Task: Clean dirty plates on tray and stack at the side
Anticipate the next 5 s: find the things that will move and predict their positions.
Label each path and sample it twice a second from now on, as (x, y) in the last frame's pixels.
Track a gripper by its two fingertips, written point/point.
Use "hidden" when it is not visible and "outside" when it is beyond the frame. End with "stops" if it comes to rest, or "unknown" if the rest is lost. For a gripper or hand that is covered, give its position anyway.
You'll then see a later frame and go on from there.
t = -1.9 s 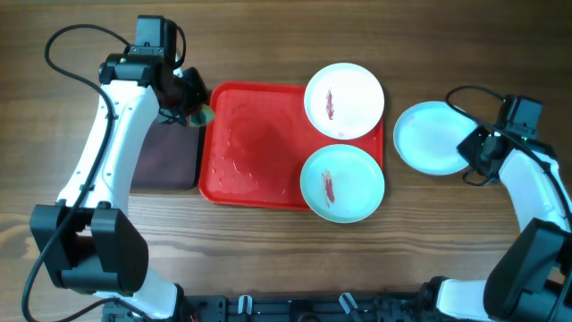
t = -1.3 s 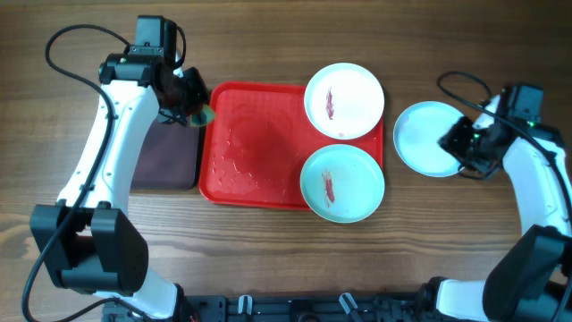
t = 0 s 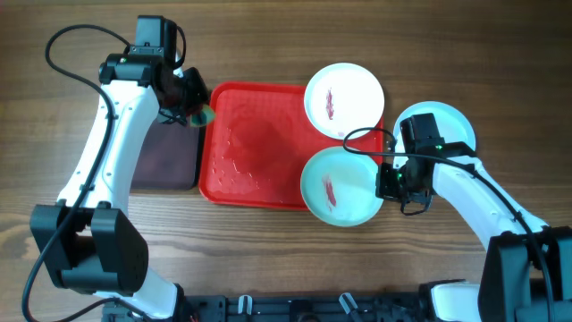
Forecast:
mint green plate: (342, 186) (322, 177) (282, 159) (271, 156) (271, 156) (265, 156) (260, 157) (258, 151) stops
green and yellow sponge: (201, 115) (201, 115) (201, 115) (201, 115) (210, 121) (222, 126) (227, 140) (238, 159) (251, 160) (248, 154) (247, 158)
robot's left gripper: (198, 104)/(198, 104) (198, 104)/(198, 104) (198, 104)/(198, 104) (198, 104)/(198, 104) (207, 112)/(207, 112) (220, 115)/(220, 115) (225, 125)/(225, 125) (237, 156)/(237, 156) (249, 150)/(249, 150) (244, 140)/(244, 140) (264, 150)/(264, 150)
robot's right gripper: (382, 193)/(382, 193) (371, 180)/(371, 180) (313, 165)/(313, 165) (300, 161)/(311, 165) (308, 154)/(312, 154) (303, 152)/(305, 152) (295, 154)/(296, 154) stops

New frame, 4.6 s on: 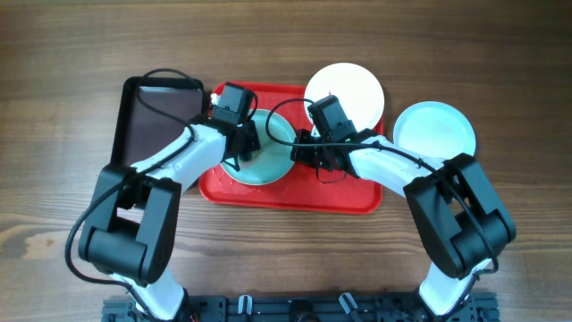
green and yellow sponge: (248, 153) (246, 159) (245, 166) (259, 158) (234, 157) (248, 161) (257, 151) (246, 158) (269, 166) (275, 143) (254, 157)
robot's left gripper: (243, 145)/(244, 145) (261, 143)/(261, 143) (237, 152)/(237, 152) (260, 149)/(260, 149) (233, 148)/(233, 148) (246, 152)/(246, 152) (271, 132)/(271, 132) (233, 152)/(233, 152) (277, 164)/(277, 164) (272, 129)/(272, 129) (243, 153)/(243, 153)

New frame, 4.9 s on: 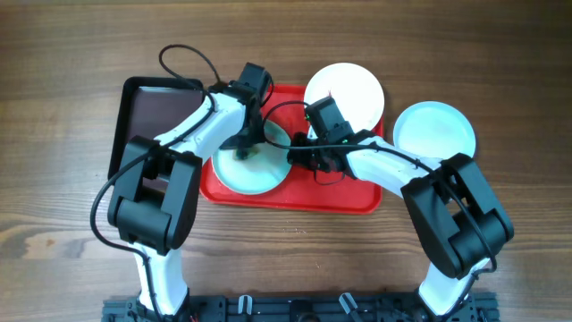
mint green plate: (252, 156) (251, 156) (252, 154) (252, 154) (254, 151) (253, 153) (253, 157) (277, 151) (293, 134) (293, 112) (299, 101)
green and yellow sponge: (248, 152) (271, 169) (252, 161) (262, 164) (275, 148) (255, 147) (231, 127) (221, 109) stops
robot's left gripper: (240, 147)/(240, 147) (281, 165)/(281, 165) (257, 138)/(257, 137) (245, 160)/(245, 160) (286, 155)/(286, 155) (248, 129)/(248, 129) (238, 113)/(238, 113) (213, 99)/(213, 99) (217, 101)/(217, 101) stops
robot's right gripper: (290, 156)/(290, 156) (290, 156)/(290, 156) (292, 154)/(292, 154) (290, 156)/(290, 156) (293, 154)/(293, 154) (292, 154)/(292, 154) (290, 157)/(291, 157) (317, 159)/(317, 159) (341, 140)/(342, 139) (331, 124)/(331, 124) (335, 105)/(335, 105)

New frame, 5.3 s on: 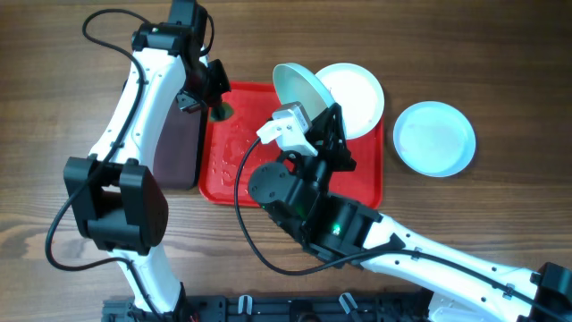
mint green plate: (306, 98) (289, 140) (298, 143) (392, 127) (432, 133) (433, 137) stops
white plate: (344, 101) (344, 101) (344, 101) (344, 101) (344, 101) (344, 101) (344, 101) (325, 117) (307, 133) (288, 148) (285, 145)
robot's right gripper: (336, 105)/(336, 105) (326, 137)/(327, 136) (345, 133)/(345, 133) (450, 130)/(451, 130) (467, 161)/(469, 163) (440, 124)/(449, 132) (371, 115)/(380, 120) (366, 131)/(371, 134) (350, 141)/(351, 141) (322, 156)/(329, 157) (308, 129)/(326, 126)

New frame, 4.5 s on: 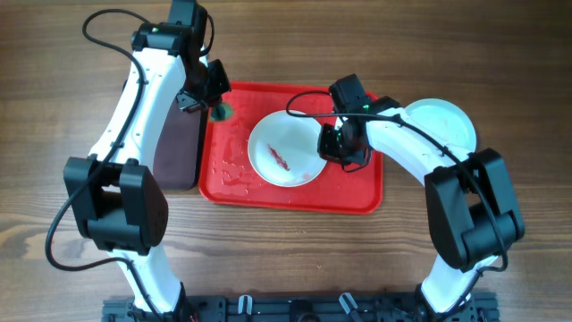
white plate: (288, 148) (285, 145) (284, 143) (280, 137) (279, 135) (278, 136) (277, 137) (276, 139) (274, 141) stops
green and yellow sponge: (221, 111) (221, 111) (223, 112) (232, 120) (247, 131) (266, 145) (271, 152) (272, 157) (273, 162) (283, 138) (258, 144)
robot's left gripper: (218, 102)/(218, 102) (218, 102)/(218, 102) (218, 102)/(218, 102) (225, 105)/(225, 105) (252, 123)/(253, 123) (267, 139)/(267, 139) (283, 125)/(283, 125) (258, 132)/(258, 132) (278, 153)/(278, 153) (278, 128)/(278, 128) (257, 137)/(257, 137)
robot's right gripper: (322, 156)/(329, 157) (308, 129)/(326, 126) (315, 127)/(315, 127) (316, 143)/(317, 143) (315, 141)/(315, 141) (315, 141)/(315, 141) (315, 142)/(315, 142) (312, 143)/(312, 143) stops

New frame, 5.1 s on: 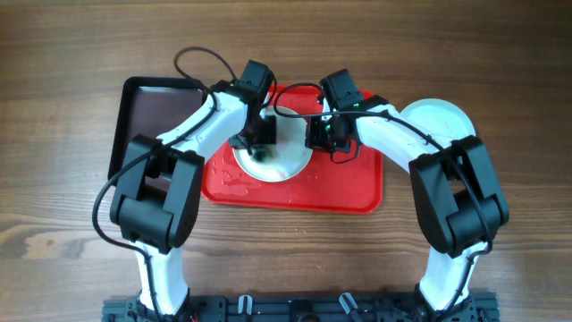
green and yellow sponge: (262, 154) (279, 141) (277, 142) (272, 160) (289, 158) (276, 138) (272, 158) (276, 165) (255, 152) (274, 142) (289, 139)
robot's left gripper: (266, 148)/(266, 148) (300, 147)/(301, 147) (262, 127)/(262, 127) (271, 162)/(272, 162) (301, 155)/(302, 155) (267, 123)/(268, 123) (254, 153)/(254, 152) (279, 159)/(280, 159) (254, 143)/(254, 143) (269, 114)/(270, 114) (300, 145)/(300, 145)

